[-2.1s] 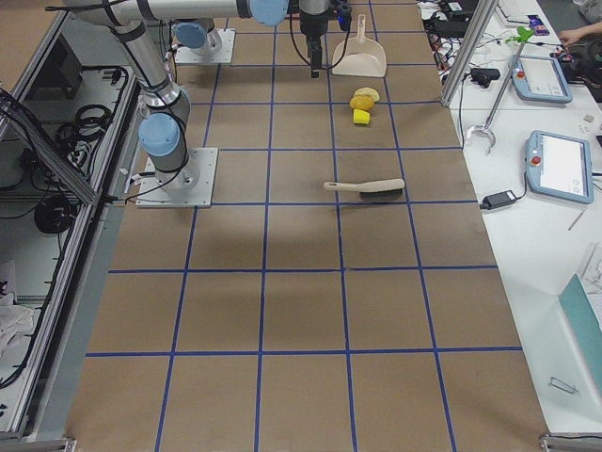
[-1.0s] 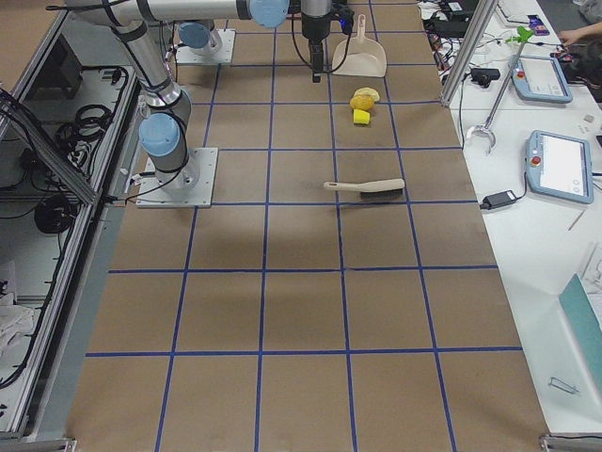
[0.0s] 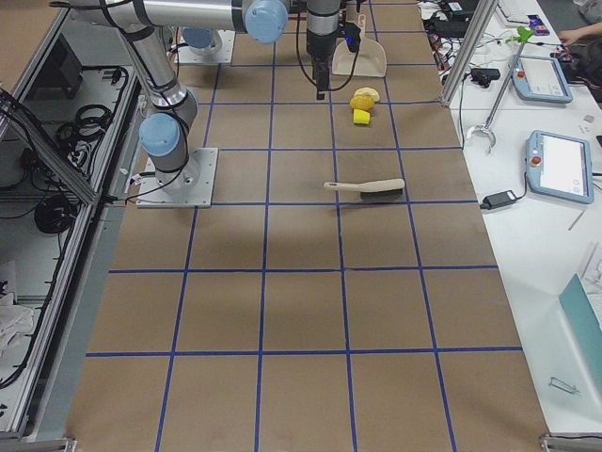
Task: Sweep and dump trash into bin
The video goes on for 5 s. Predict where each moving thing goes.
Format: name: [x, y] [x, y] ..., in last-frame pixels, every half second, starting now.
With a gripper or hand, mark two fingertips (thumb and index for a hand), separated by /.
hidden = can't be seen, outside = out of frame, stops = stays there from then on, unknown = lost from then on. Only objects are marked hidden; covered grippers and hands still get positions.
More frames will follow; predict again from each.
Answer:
beige hand brush: [371, 187] [371, 187] [371, 187] [371, 187] [371, 187] [373, 186] [375, 183] [375, 176] [367, 158] [361, 144] [357, 138]
robot's left gripper: [358, 16]/[339, 20] [371, 23]/[352, 24] [374, 24]/[355, 25] [369, 27]/[350, 28] [369, 29]/[352, 30] stops
robot's right gripper: [316, 82]/[320, 101] [315, 123]/[320, 144] [326, 160]/[332, 181] [329, 173]/[334, 194] [329, 178]/[334, 196] [330, 183]/[333, 193] [333, 185]/[335, 191] [338, 179]/[340, 185] [332, 157]/[332, 163] [320, 130]/[320, 136] [314, 123]/[314, 129]

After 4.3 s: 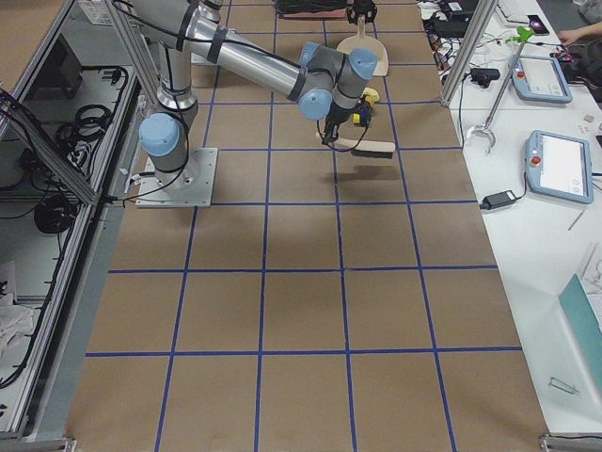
beige hand brush: [362, 147] [358, 140] [355, 133] [352, 128] [352, 124] [351, 121] [351, 118] [352, 116] [353, 114] [354, 110] [354, 106]
yellow sponge: [361, 117] [361, 117] [361, 117] [361, 116] [361, 115] [361, 114] [361, 113] [362, 111] [362, 109] [364, 105] [365, 101]
person's hand: [562, 39]/[564, 45] [562, 39]/[564, 45] [562, 39]/[564, 45] [560, 37]/[560, 41] [556, 33]/[552, 32] [551, 28]/[544, 22] [550, 27]/[541, 20] [550, 27]/[541, 20] [550, 28]/[541, 22] [554, 31]/[547, 26] [558, 35]/[553, 30]
robot's right gripper: [324, 137]/[324, 143] [316, 124]/[316, 130] [314, 122]/[313, 127] [316, 118]/[315, 123] [318, 114]/[317, 119] [316, 109]/[315, 114] [317, 105]/[315, 110] [317, 104]/[316, 108] [317, 103]/[316, 108] [319, 101]/[318, 106] [321, 94]/[319, 98]

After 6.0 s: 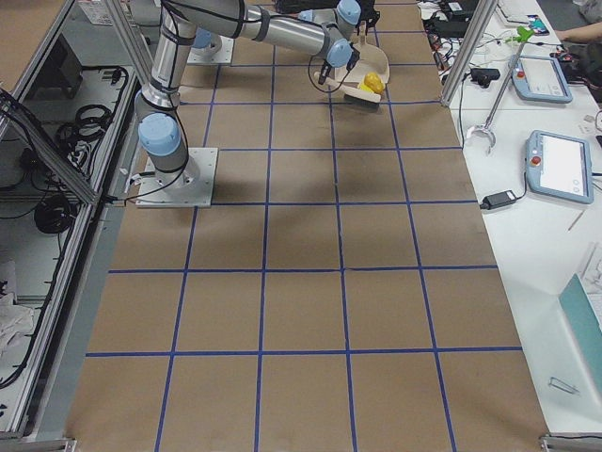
beige hand brush: [355, 93] [353, 87] [351, 81] [350, 75] [349, 69] [348, 62] [348, 67] [349, 72] [355, 81] [368, 102] [382, 135]
yellow sponge: [366, 89] [366, 83] [365, 77] [364, 72] [363, 66] [361, 60] [361, 65] [360, 69] [358, 72] [356, 73] hidden
orange potato-like lump: [373, 82] [374, 77] [374, 72] [375, 68] [375, 65] [375, 61] [374, 62] [373, 63] [373, 65] [373, 66] hidden
pale curved bread piece: [376, 82] [377, 78] [379, 74] [379, 71] [379, 70] [379, 69] [379, 69] [379, 69] [379, 70] [379, 71] hidden
robot's right gripper: [322, 80]/[321, 84] [322, 74]/[320, 78] [323, 67]/[320, 71] [321, 58]/[318, 62] [320, 50]/[317, 54] [320, 43]/[318, 48] [317, 45]/[314, 50] [314, 51]/[311, 55] [320, 69]/[319, 73] [332, 93]/[332, 98] [344, 129]/[346, 135]

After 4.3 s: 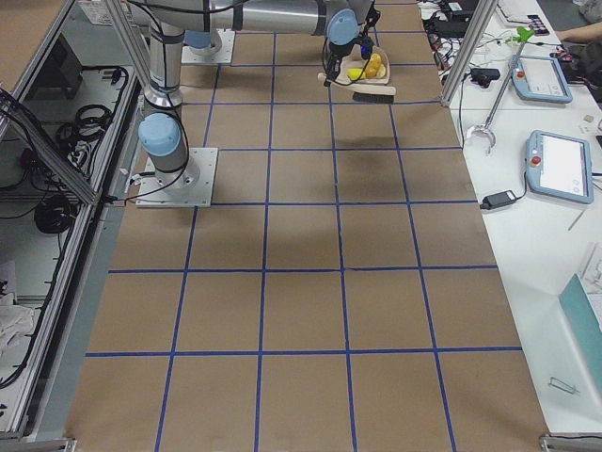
beige hand brush: [363, 90] [377, 123] [386, 152] [383, 172] [380, 180] [378, 184] [376, 188] stops
beige dustpan: [363, 63] [364, 61] [366, 58] [369, 49] [373, 37] [372, 26] [367, 14] hidden hidden hidden hidden
yellow sponge: [356, 73] hidden hidden [364, 60] [365, 45] [358, 35] [351, 21] hidden hidden hidden hidden
orange potato-like lump: [373, 66] hidden hidden [380, 50] [381, 34] [374, 25] [367, 12] hidden hidden hidden hidden
pale curved bread piece: [379, 71] hidden hidden [388, 55] [390, 40] [384, 31] [376, 18] hidden hidden hidden hidden
robot's left gripper: [366, 36]/[359, 37] [366, 36]/[360, 37] [367, 36]/[360, 37] [369, 30]/[362, 31] [371, 21]/[364, 23] [368, 18]/[361, 20] [359, 6]/[352, 8] outside outside outside outside
robot's right gripper: [327, 83]/[327, 88] [341, 114]/[341, 120] [346, 152]/[347, 158] [344, 169]/[345, 175] [341, 177]/[341, 183] [340, 181]/[340, 187] [337, 183]/[337, 189] [334, 184]/[335, 190] [334, 181]/[335, 193] [336, 175]/[337, 193] [337, 152]/[340, 172]

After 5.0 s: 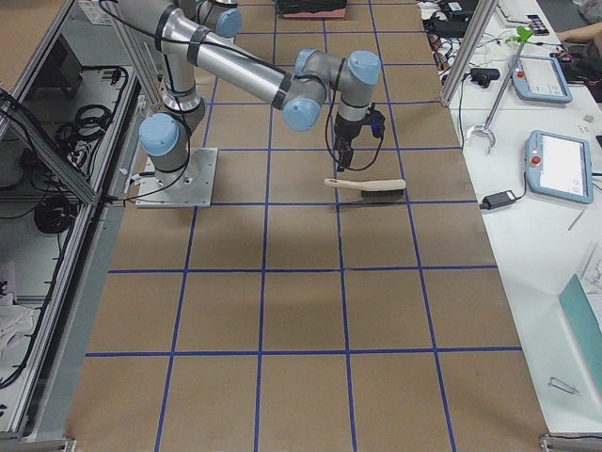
beige dustpan: hidden hidden hidden hidden hidden hidden hidden hidden [353, 4] [359, 19] [365, 36]
robot's left gripper: outside outside outside outside outside outside outside outside outside outside [369, 14]/[363, 14]
robot's right gripper: [337, 151]/[340, 171] [332, 108]/[338, 127] [324, 80]/[327, 98] [318, 67]/[322, 84] [316, 69]/[320, 87] [316, 74]/[319, 93] [313, 72]/[314, 91] stops

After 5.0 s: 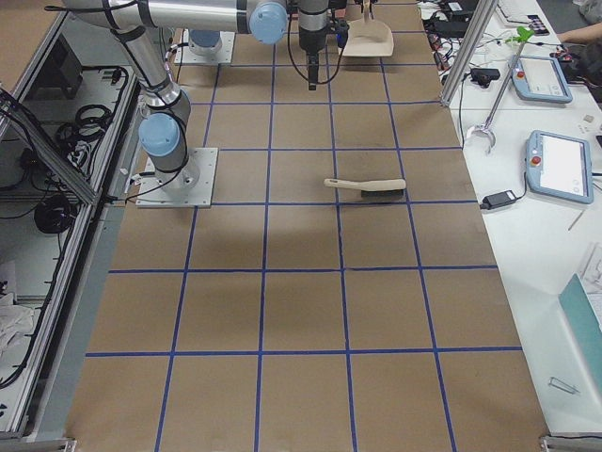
beige dustpan: [365, 37] [365, 42] [365, 48] [365, 53] stops
robot's left gripper: [369, 14]/[363, 15] [370, 26]/[364, 27] [370, 30]/[364, 30] [370, 31]/[363, 31] [369, 32]/[362, 32] [368, 32]/[361, 32] [374, 29]/[355, 29] [374, 17]/[355, 18] [369, 1]/[351, 8] outside/[334, 8] outside/[327, 8]

